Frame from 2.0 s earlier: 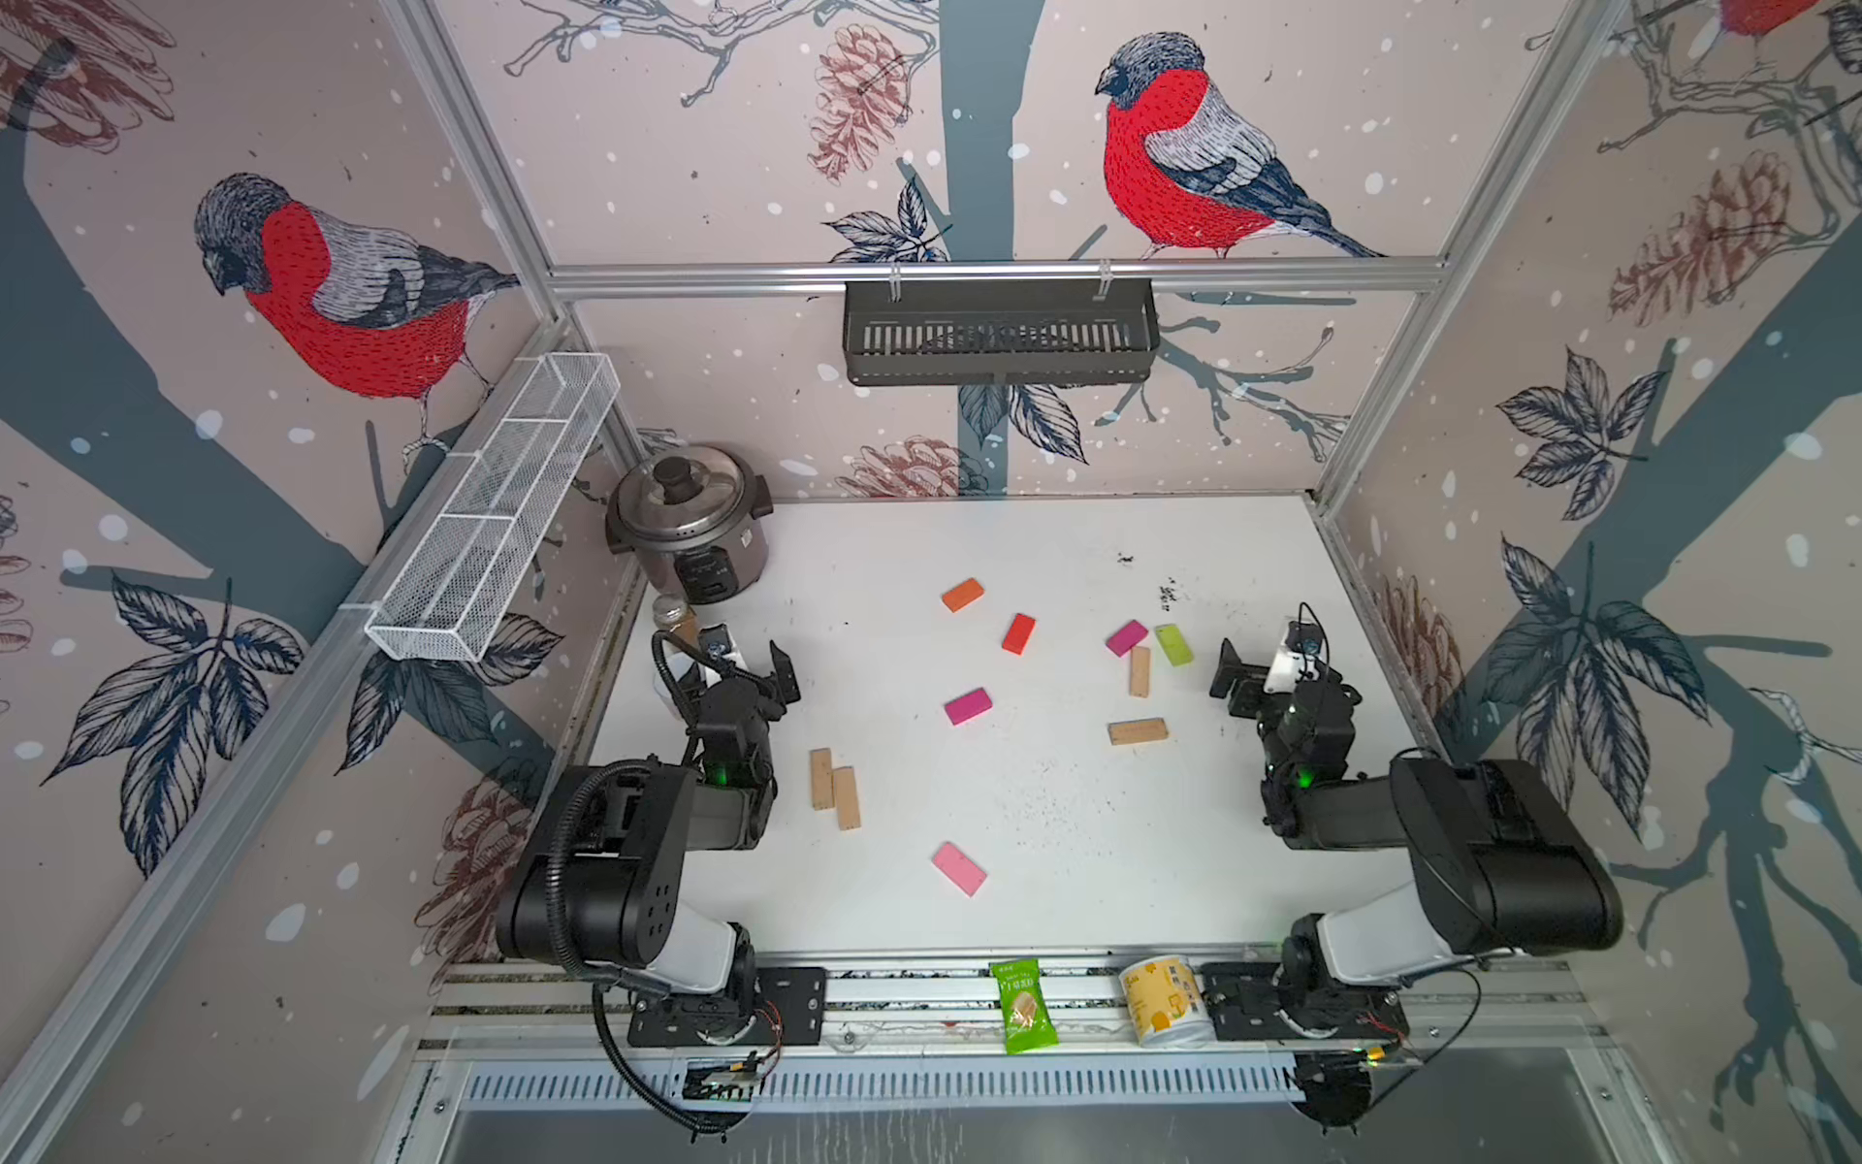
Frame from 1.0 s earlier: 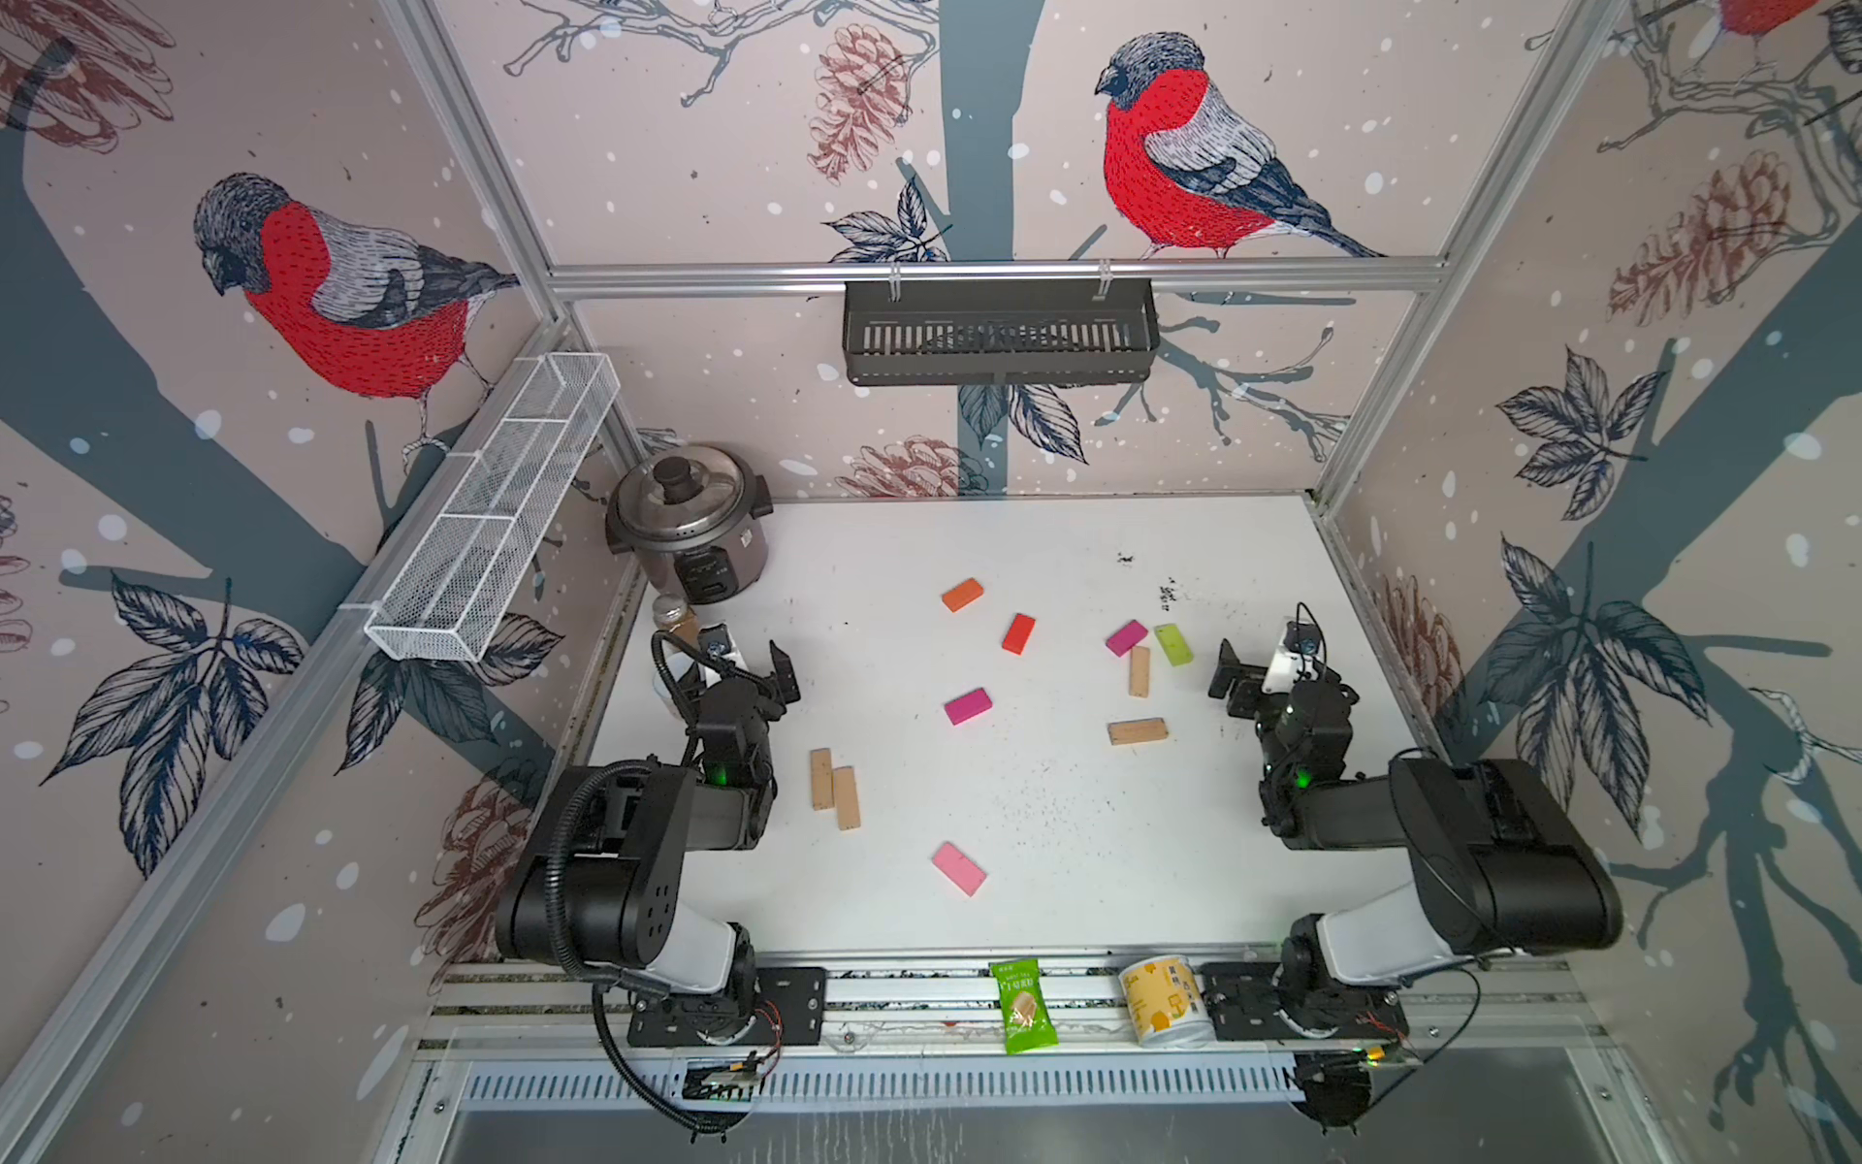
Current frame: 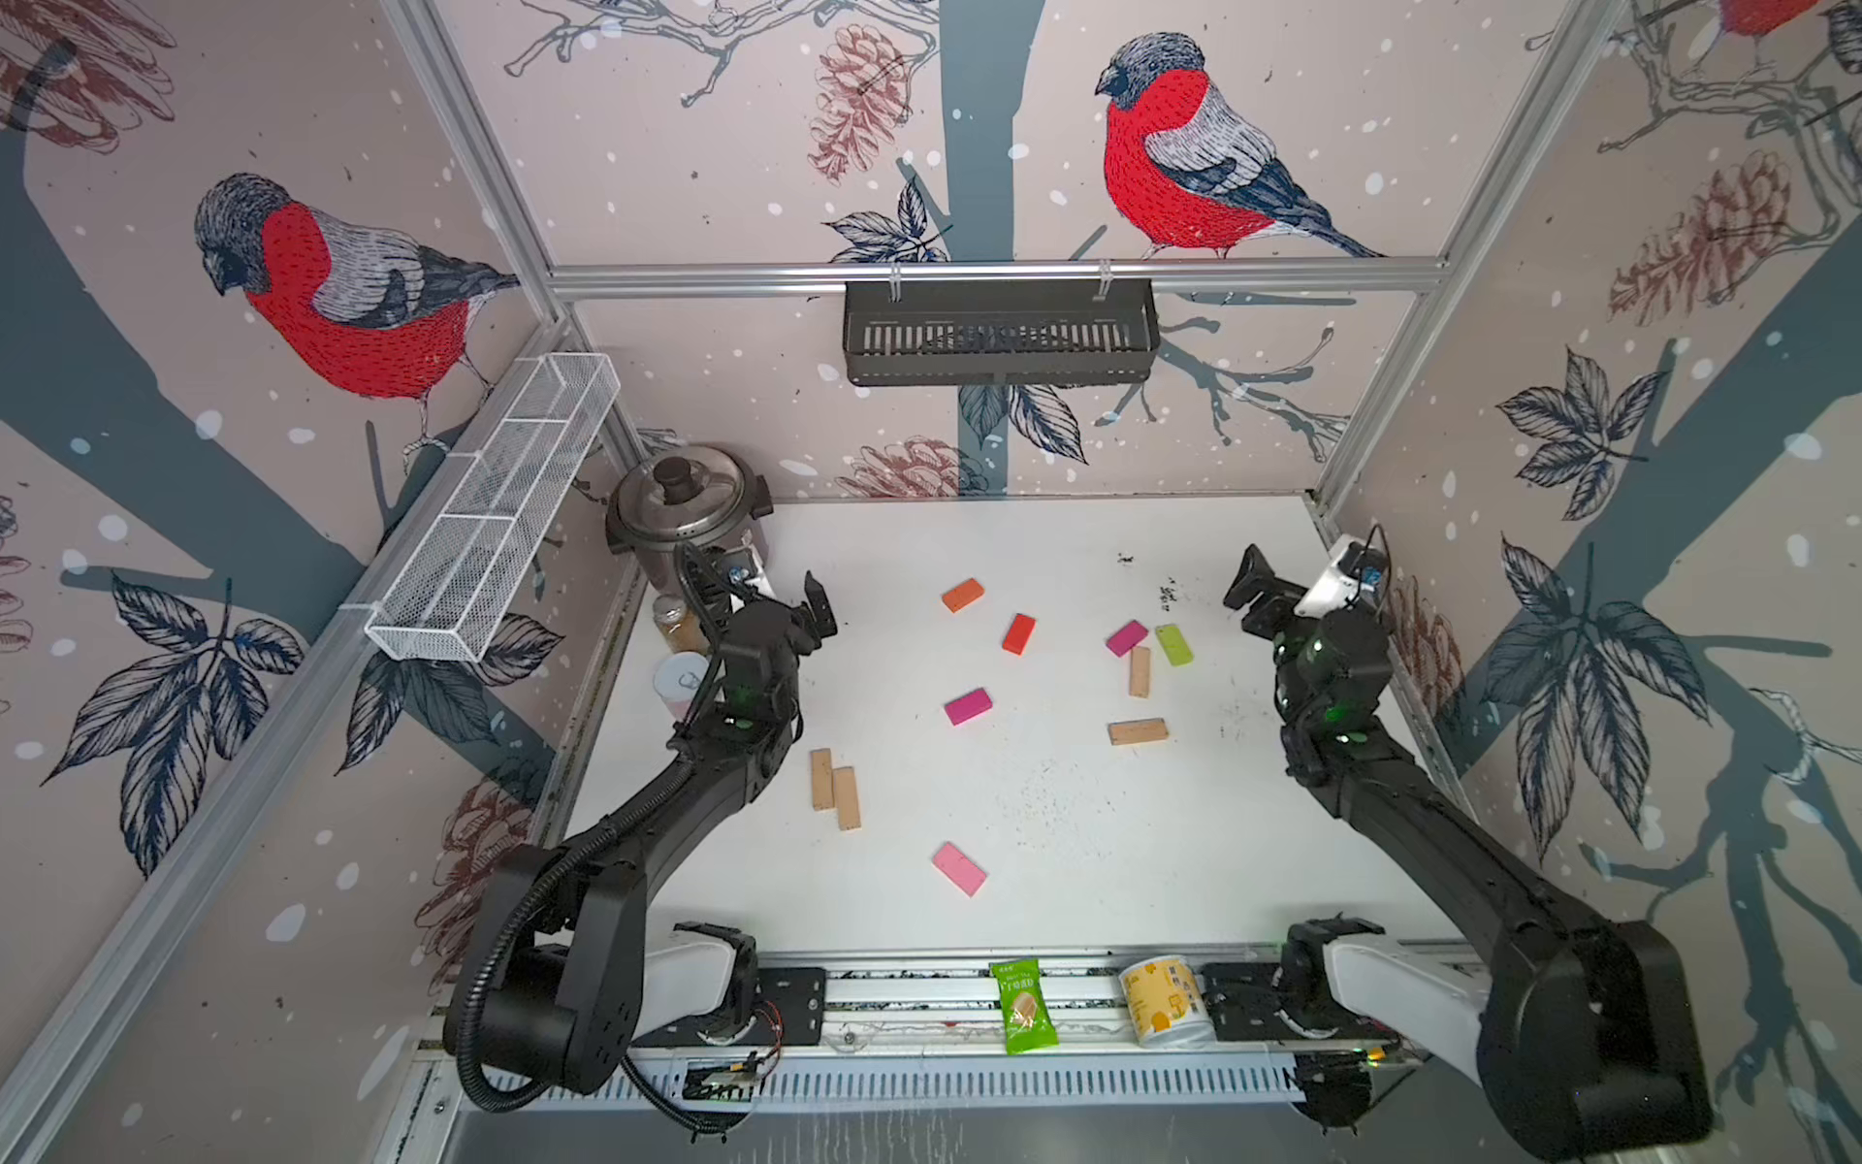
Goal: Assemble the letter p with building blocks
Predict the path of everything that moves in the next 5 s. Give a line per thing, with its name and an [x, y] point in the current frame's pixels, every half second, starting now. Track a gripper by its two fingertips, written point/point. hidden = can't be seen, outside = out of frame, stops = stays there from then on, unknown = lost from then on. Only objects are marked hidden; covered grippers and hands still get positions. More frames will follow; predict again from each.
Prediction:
orange block: [963, 594] [963, 594] [963, 594] hidden hidden hidden [983, 682] [983, 683] hidden hidden hidden
red block: [1018, 631] [1018, 631] [1018, 631] [1018, 631] [1018, 631] [1018, 631] [1123, 678] hidden hidden hidden hidden
robot's left gripper: [732, 597]/[806, 577] [796, 653]/[856, 620] [881, 630]/[942, 606] [923, 602]/[980, 579] [933, 596]/[984, 578] [941, 595]/[976, 583] [935, 597]/[969, 587] [939, 638]/[1000, 626] [955, 672]/[1013, 657] [956, 686]/[1008, 672] [959, 688]/[999, 678]
robot's right gripper: [1252, 550]/[1325, 576] [1247, 580]/[1288, 623] [1104, 654]/[1160, 659] [1086, 662]/[1150, 657] [1078, 661]/[1144, 656] [1077, 659]/[1142, 653] [1075, 656]/[1141, 651] [1078, 654]/[1144, 650] stops

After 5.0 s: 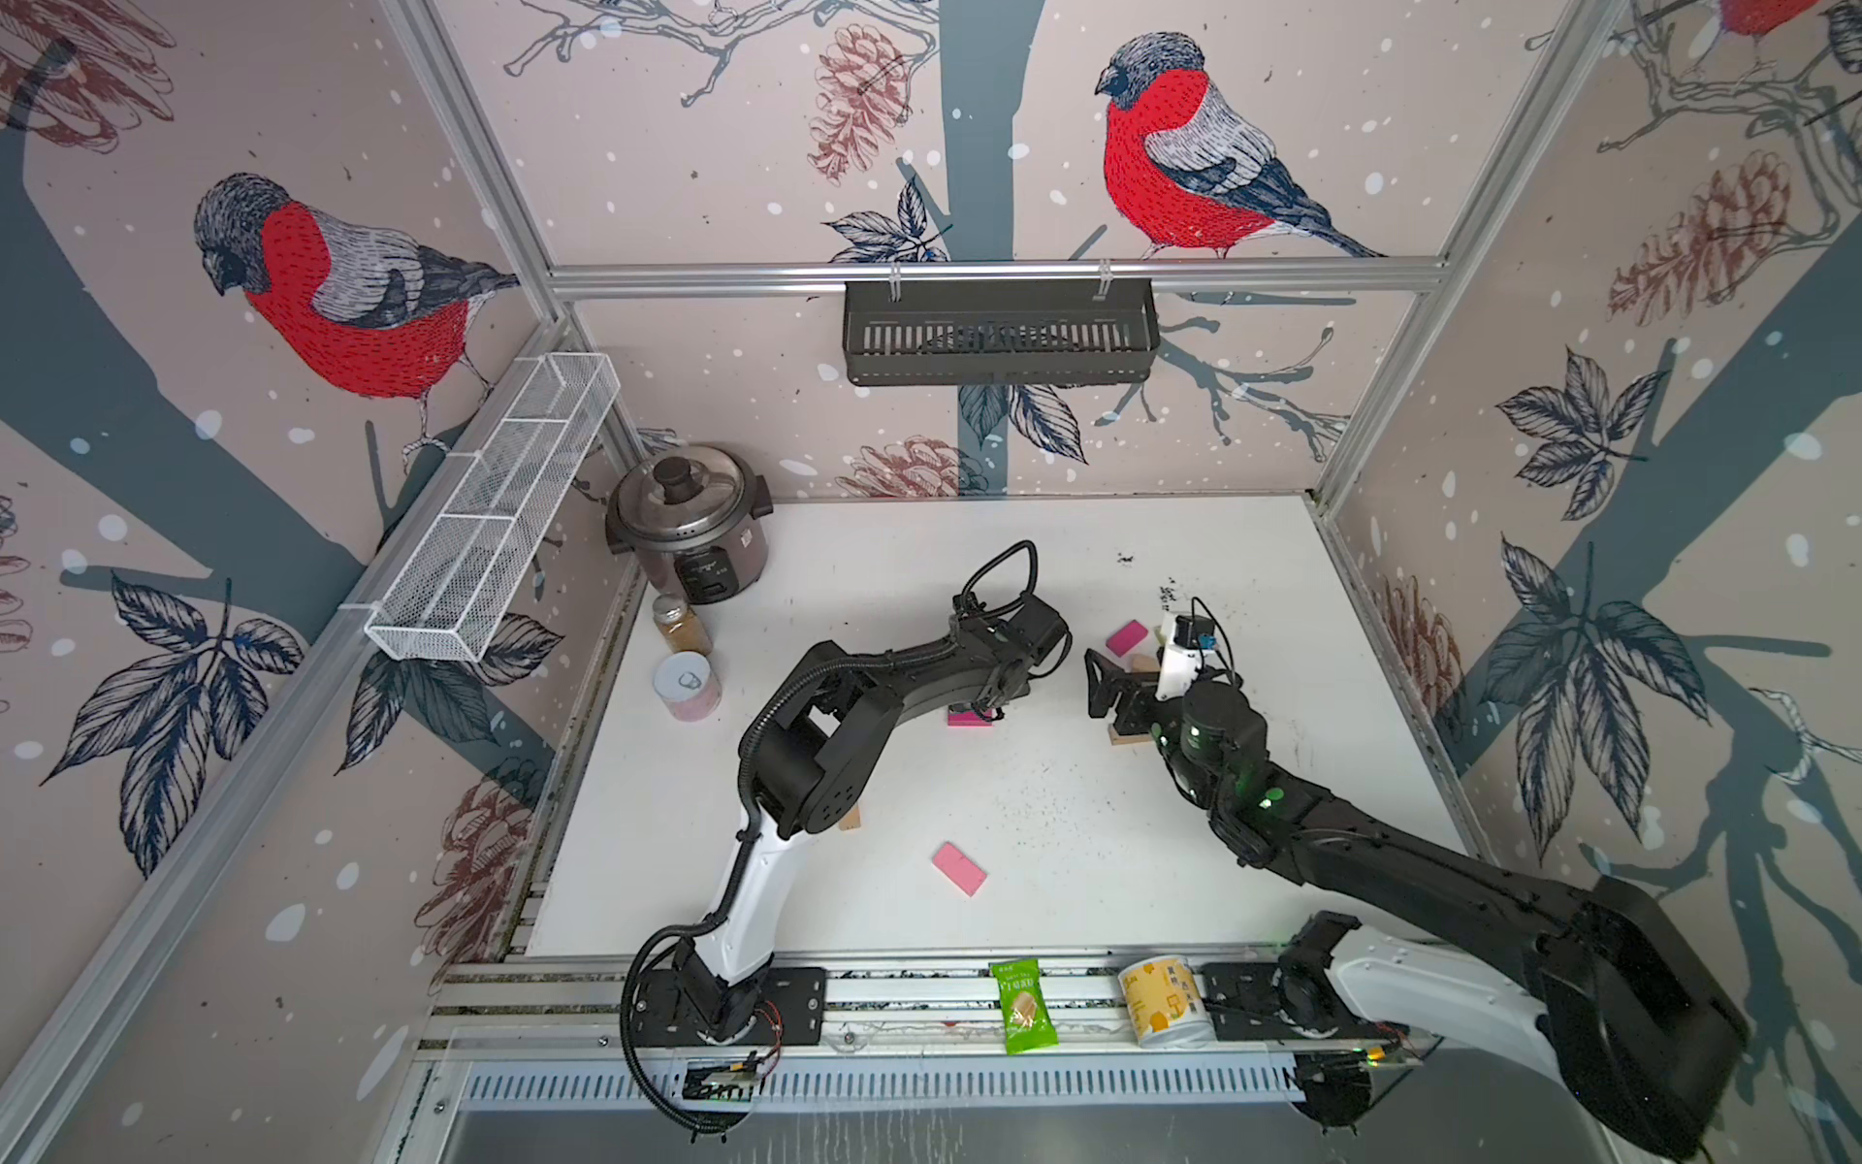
robot's left gripper: [958, 688]/[999, 677] [942, 670]/[982, 660] [907, 674]/[949, 670] [900, 678]/[941, 674] [902, 676]/[943, 674] [912, 665]/[952, 662] [910, 663]/[965, 659] [903, 620]/[970, 611] [834, 654]/[908, 649] [803, 695]/[873, 688] [779, 691]/[840, 671]
robot's right gripper: [1090, 652]/[1158, 651] [1089, 652]/[1157, 651] [1084, 652]/[1152, 650] [1078, 654]/[1146, 651] [1073, 656]/[1142, 651] [1072, 656]/[1141, 651] [1072, 656]/[1140, 651] [1076, 654]/[1145, 649] [1054, 662]/[1122, 647] [975, 692]/[1033, 656] [949, 716]/[990, 679]

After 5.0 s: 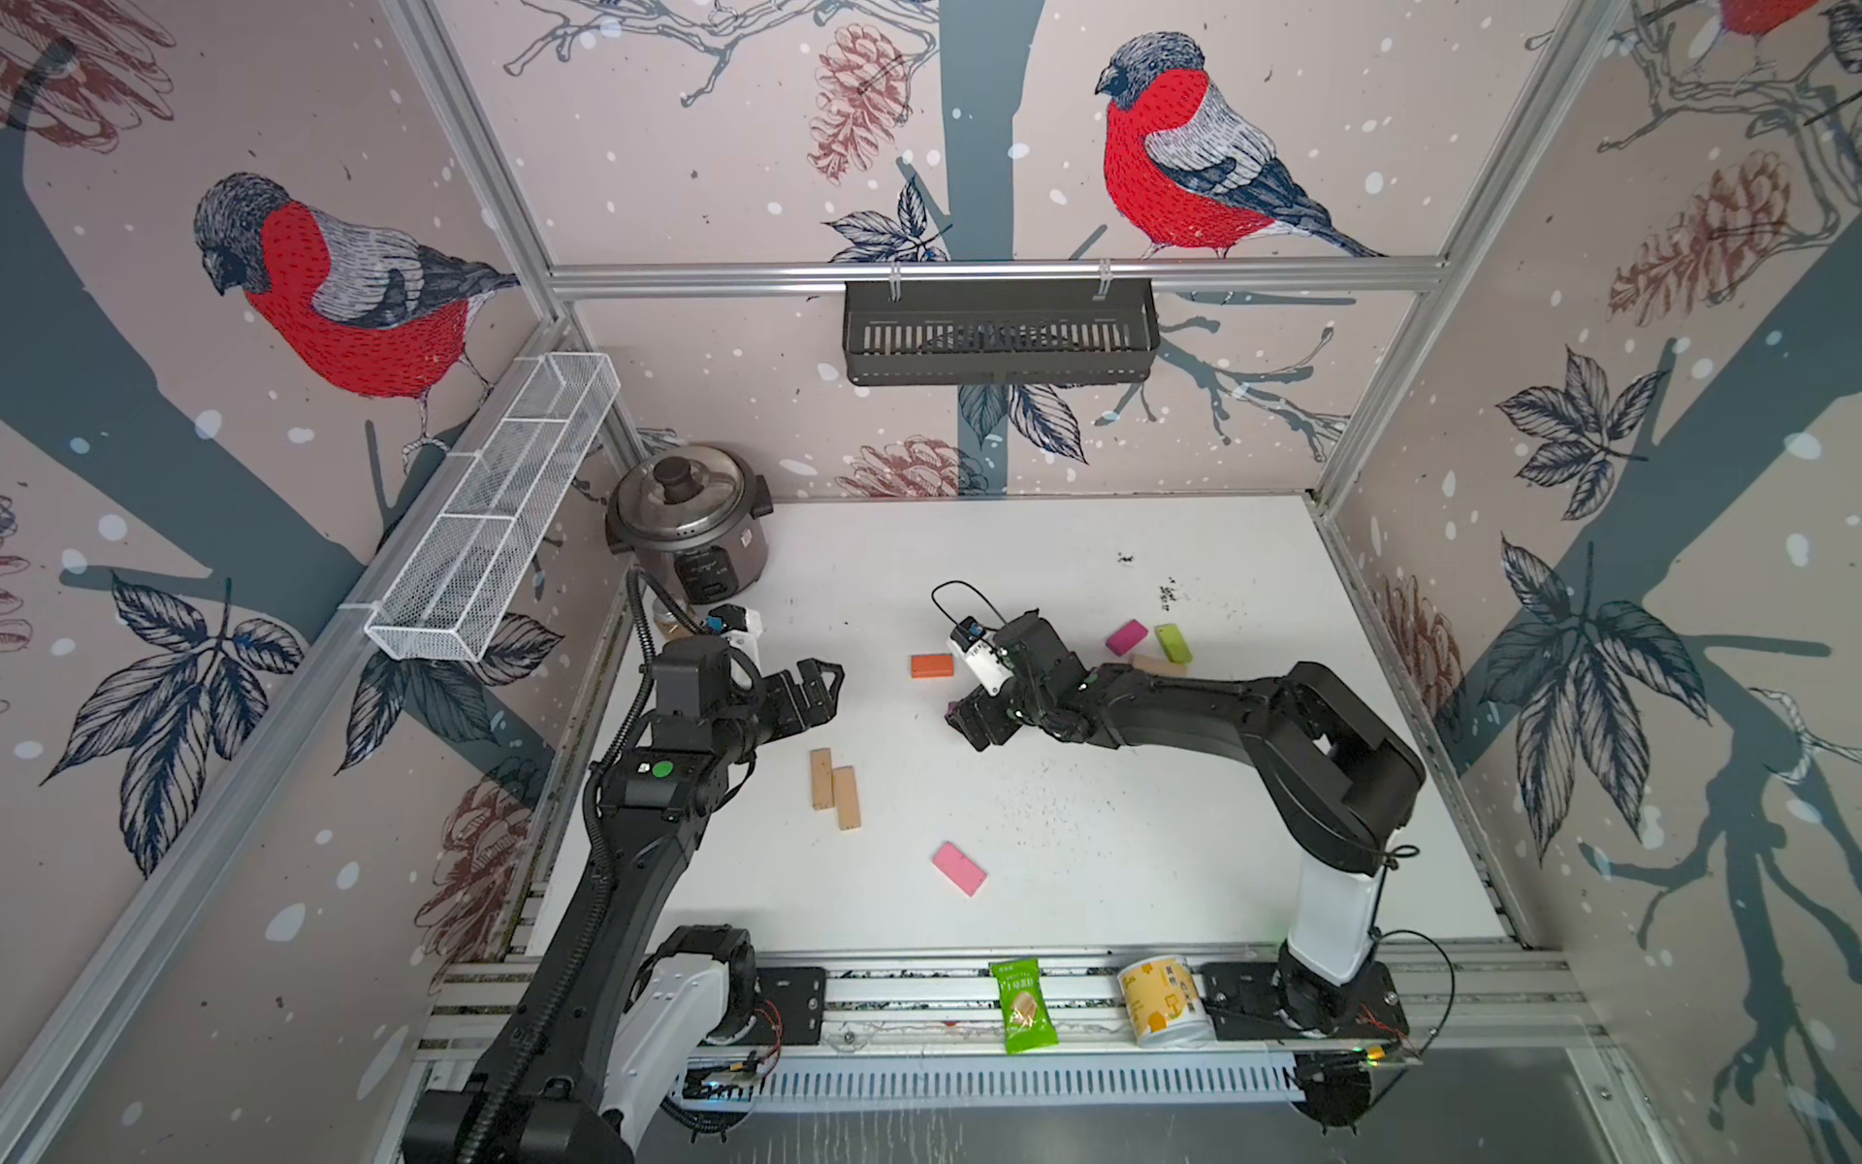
magenta block: hidden [963, 713] [955, 723] [954, 727] [969, 716] [983, 690] [978, 672] [968, 675] stops
robot's right gripper: [948, 718]/[988, 681] [942, 734]/[978, 699] [940, 759]/[971, 729] [949, 745]/[975, 728] [970, 737]/[988, 728] [982, 708]/[999, 703] [974, 689]/[992, 686] [964, 689]/[982, 685] [954, 696]/[981, 691] [947, 686]/[989, 679] [993, 692]/[1000, 691]

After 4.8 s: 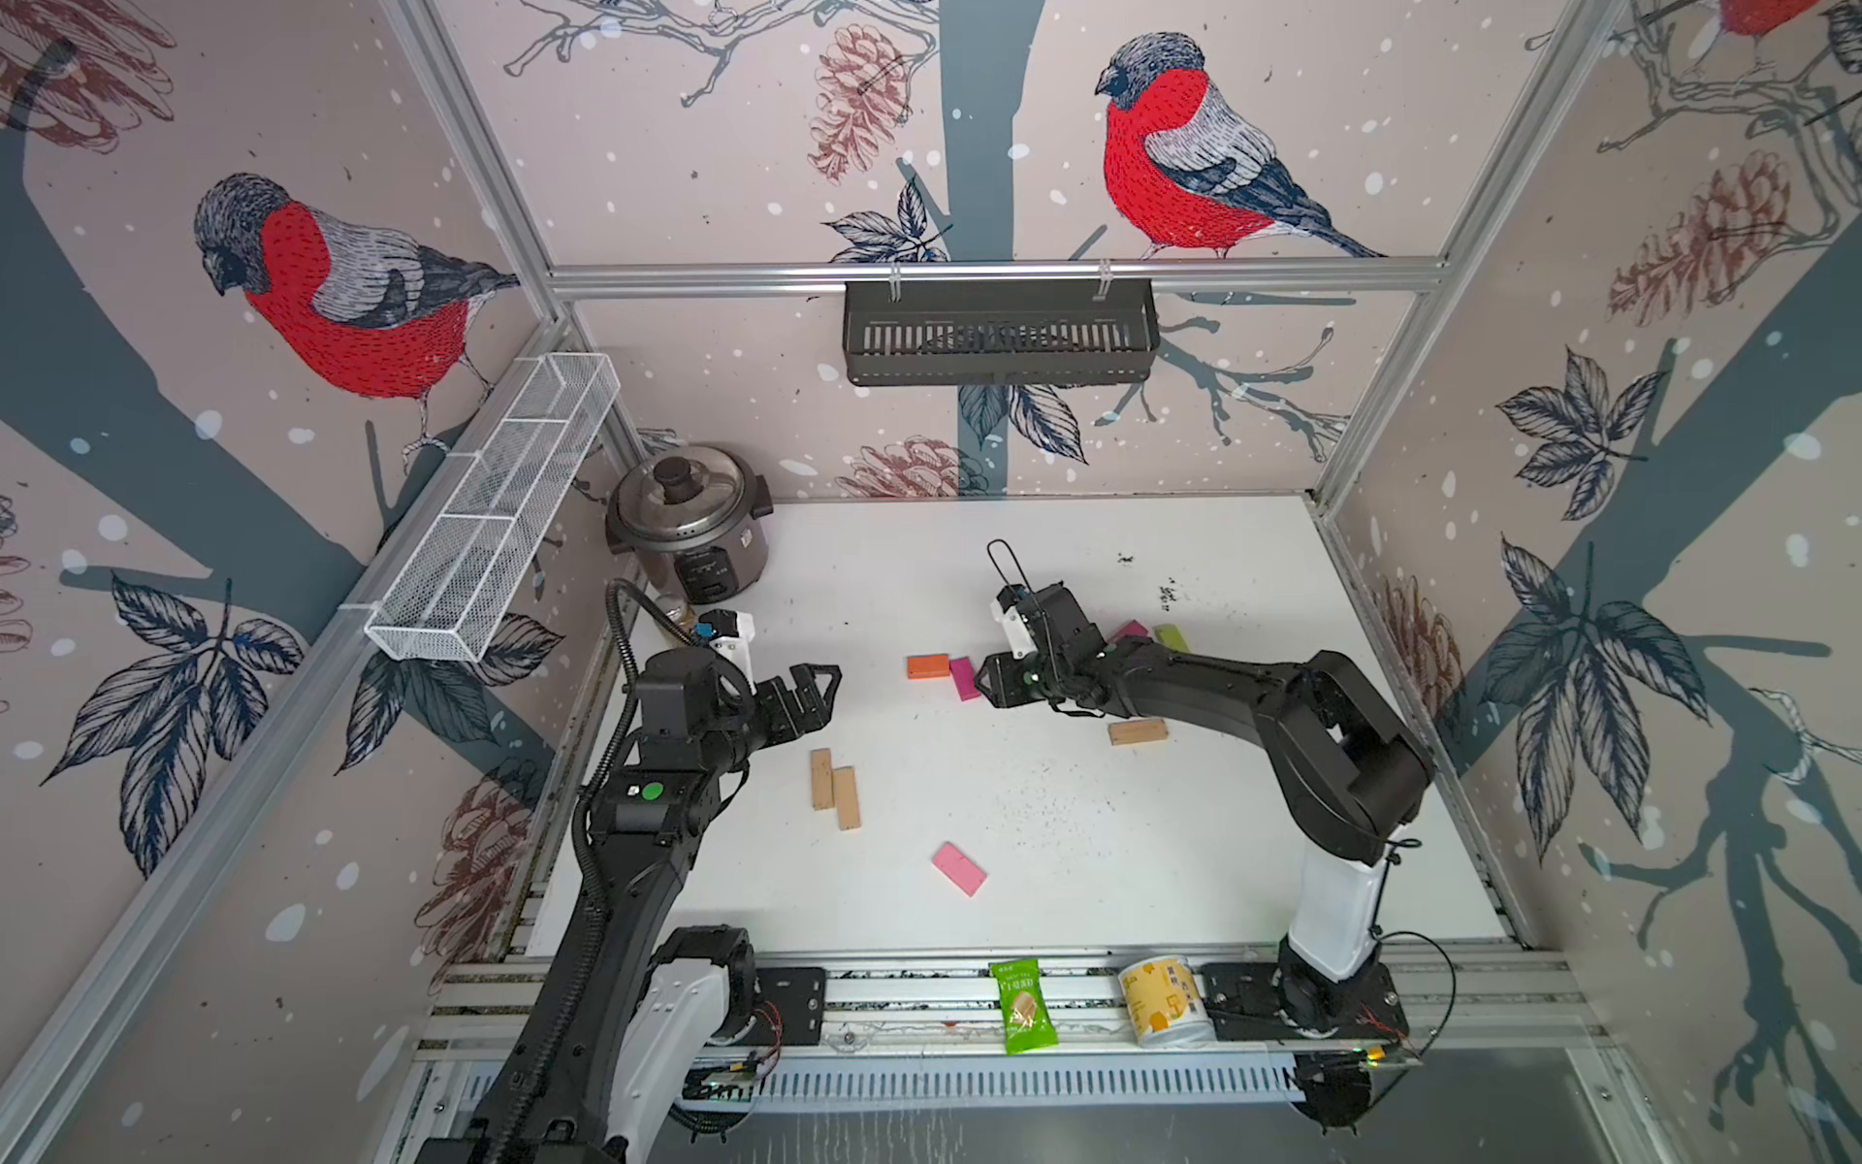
robot's right gripper: [974, 682]/[1001, 677] [995, 693]/[999, 693] [981, 686]/[984, 686] [975, 686]/[978, 685] [972, 683]/[977, 682] [977, 673]/[984, 672] [971, 666]/[978, 665] [996, 675]/[1004, 674] [967, 712]/[979, 709] stops

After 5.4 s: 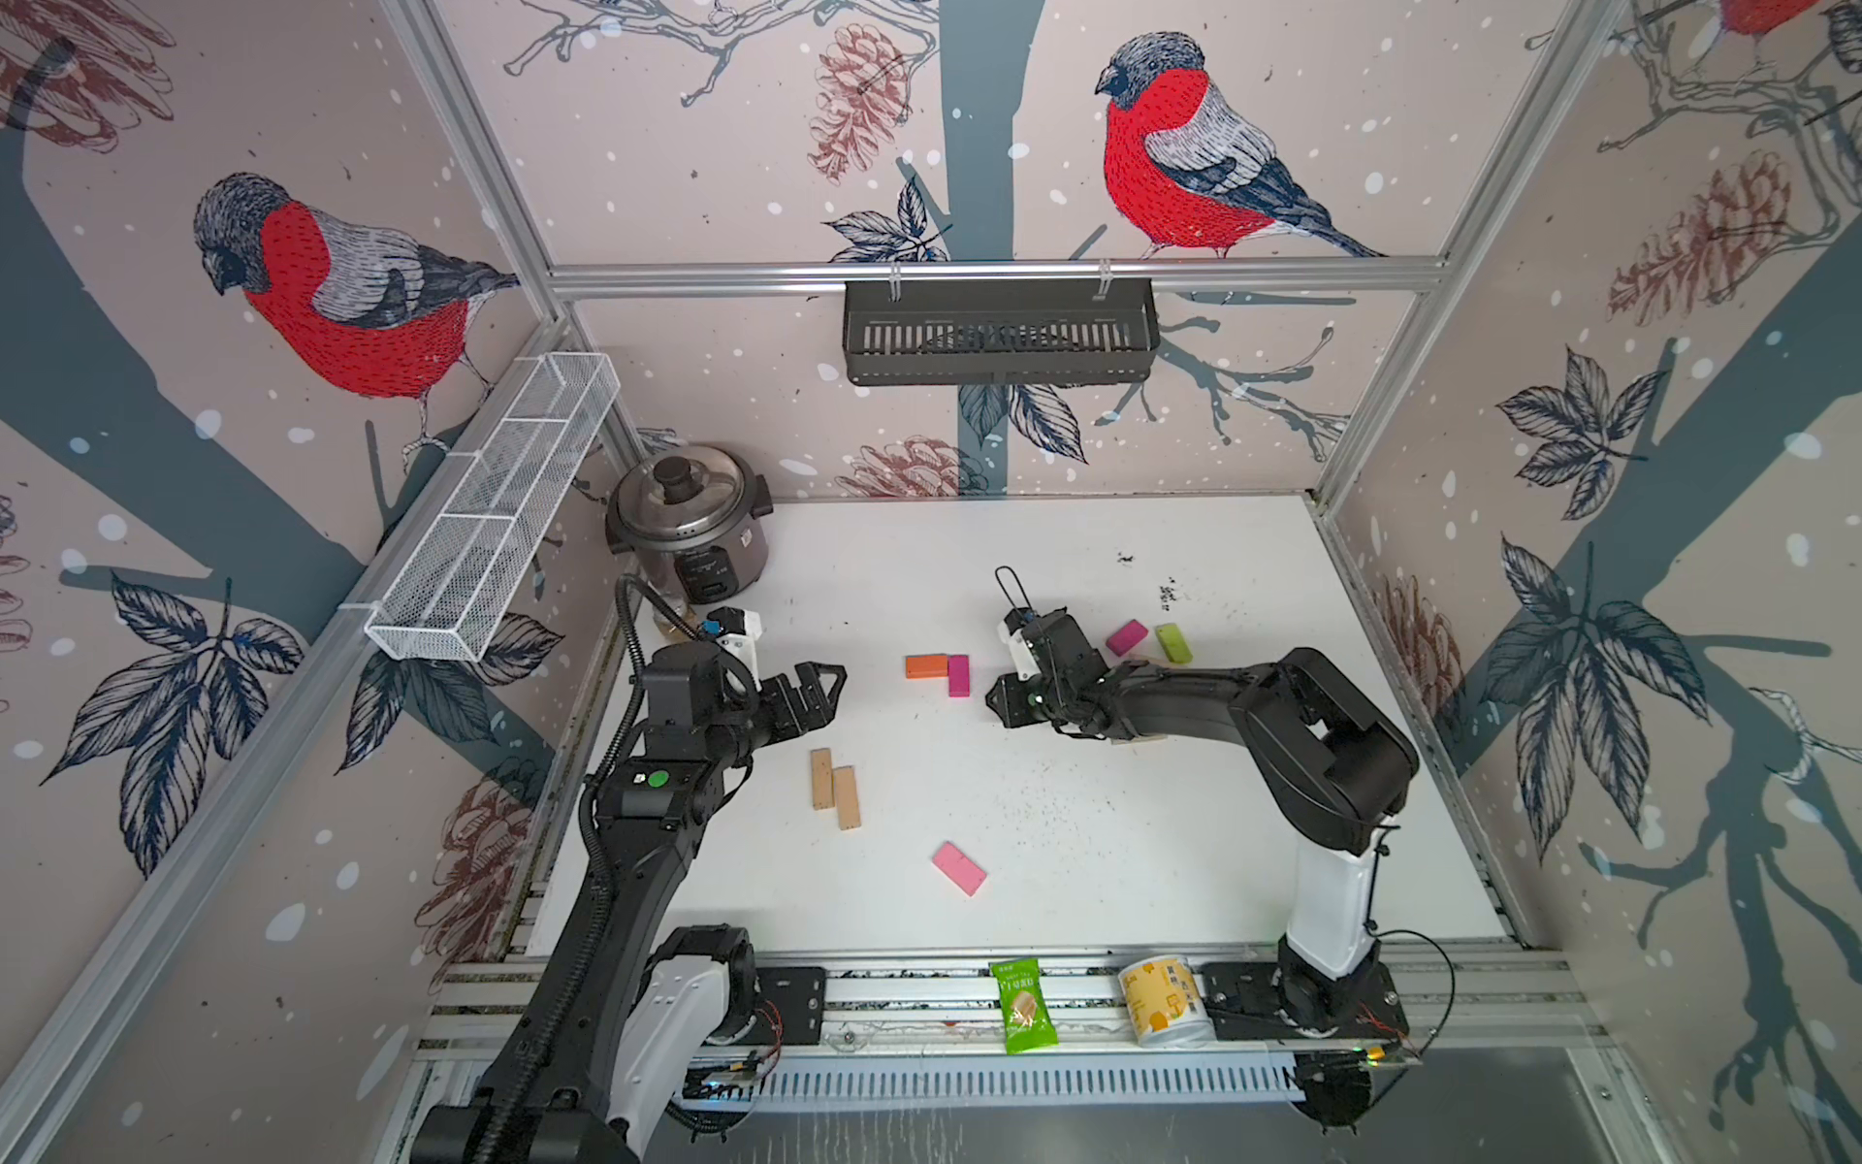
robot's left gripper: [785, 691]/[843, 673] [785, 690]/[843, 672] [785, 690]/[843, 673] [782, 691]/[840, 672] [821, 749]/[881, 728] [828, 811]/[880, 792] [833, 820]/[873, 805] [835, 816]/[863, 805] [837, 815]/[857, 809] [851, 790]/[870, 784] [898, 736]/[918, 734]
robot's right gripper: [987, 701]/[1001, 699] [971, 672]/[982, 670] [966, 668]/[977, 667] [980, 672]/[992, 671] [997, 678]/[1037, 668] [1033, 715]/[1087, 693] stops

